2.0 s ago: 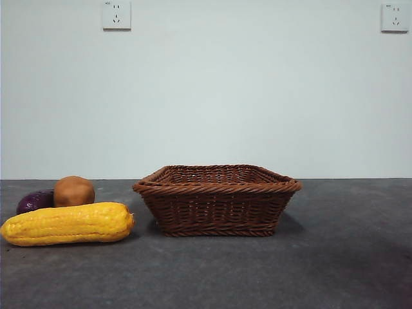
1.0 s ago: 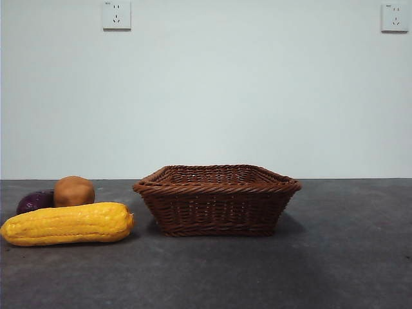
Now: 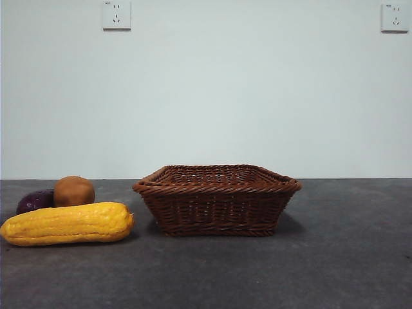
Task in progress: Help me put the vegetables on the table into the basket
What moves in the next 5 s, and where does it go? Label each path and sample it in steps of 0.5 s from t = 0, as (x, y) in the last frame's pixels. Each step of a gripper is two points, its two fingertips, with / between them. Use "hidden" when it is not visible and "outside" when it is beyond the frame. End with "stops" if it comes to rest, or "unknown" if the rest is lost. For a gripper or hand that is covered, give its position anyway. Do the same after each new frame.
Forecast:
brown wicker basket: (217, 200) (217, 200) (217, 200) (218, 200) (231, 198) (293, 25) (317, 2) (321, 0) (318, 2) (301, 35) (289, 146)
yellow corn cob: (68, 224) (68, 224) (68, 224) (68, 224) (68, 224) (68, 224) (68, 224) (68, 224) (68, 207) (57, 98) (59, 27)
left gripper: outside outside outside outside outside (51, 119)/(66, 115) (75, 195)/(83, 203) (80, 220)/(90, 234) (78, 203)/(87, 210) (57, 89)/(73, 94) (51, 17)/(66, 17)
right gripper: outside (313, 25)/(362, 68) (268, 110)/(316, 136) (252, 172)/(279, 180) (257, 178)/(266, 179) outside outside outside outside outside (299, 118)/(308, 119)

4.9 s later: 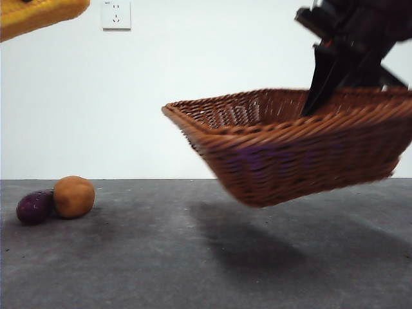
brown wicker basket: (296, 143) (261, 160) (225, 165) (230, 167) (286, 161) (306, 164) (306, 165) (304, 163) (303, 162) (304, 176) (263, 174)
yellow corn cob: (26, 11) (189, 87) (209, 122) (234, 177) (290, 168) (314, 169) (319, 171) (316, 171) (314, 171) (310, 182) hidden
brown potato: (73, 196) (73, 196) (73, 196) (73, 196) (73, 196) (73, 196) (73, 196) (73, 196) (89, 195) (136, 98) (190, 105)
left gripper: (16, 0)/(28, 1) (186, 82)/(211, 79) (209, 118)/(237, 121) (211, 144)/(258, 139) (95, 73)/(147, 63) (56, 132)/(111, 127) (52, 181)/(108, 179) (54, 190)/(109, 186) (74, 190)/(114, 191) (121, 90)/(158, 90) (181, 96)/(217, 93)
right gripper: (305, 115)/(314, 116) (276, 129)/(286, 130) (266, 128)/(275, 129) (261, 133)/(270, 134) (306, 135)/(315, 136) (324, 137)/(332, 138) (323, 138)/(331, 138) (321, 135)/(329, 136) (320, 133)/(328, 134) (320, 147)/(329, 148) (285, 147)/(294, 148)

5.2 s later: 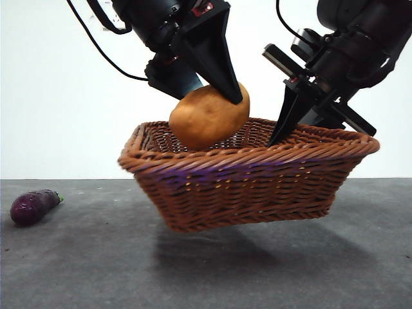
brown wicker basket: (246, 173) (230, 170) (234, 170) (239, 172) (244, 179) (246, 196) (228, 198) (213, 184) (216, 184) (230, 145) (348, 120)
yellow corn cob: hidden hidden hidden hidden (252, 182) (254, 197) (234, 200) (215, 188) (220, 187) (216, 147) hidden
brown potato: (210, 115) (214, 136) (220, 146) (223, 148) (228, 155) (230, 172) (217, 173) (207, 159) (213, 160) (224, 119) (341, 101)
purple eggplant: (35, 207) (35, 207) (35, 207) (35, 207) (40, 204) (74, 127) (135, 76) (166, 141) (165, 167) hidden (300, 117)
left gripper: (203, 106)/(239, 102) (203, 127)/(248, 123) (76, 35)/(128, 23) (15, 163)/(75, 160) (15, 206)/(63, 206) (58, 127)/(85, 129) (118, 78)/(147, 78) (148, 137)/(183, 131) (144, 151)/(187, 133) outside outside
right gripper: (269, 145)/(279, 147) (260, 141)/(270, 142) (263, 140)/(273, 141) (265, 140)/(275, 141) (269, 142)/(279, 143) (270, 155)/(280, 157) (259, 163)/(269, 165) (250, 155)/(260, 156) (253, 153)/(263, 155) (265, 115)/(275, 116) (369, 94)/(377, 95)

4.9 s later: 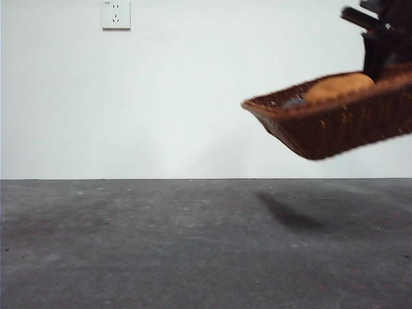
brown wicker basket: (348, 111) (348, 187) (345, 204) stops
brown potato: (340, 91) (348, 171) (346, 184) stops
purple eggplant: (299, 108) (307, 178) (304, 188) stops
right gripper: (368, 84)/(377, 86) (374, 163)/(382, 164) (373, 185)/(382, 186) (358, 148)/(384, 158) outside outside outside outside outside outside outside

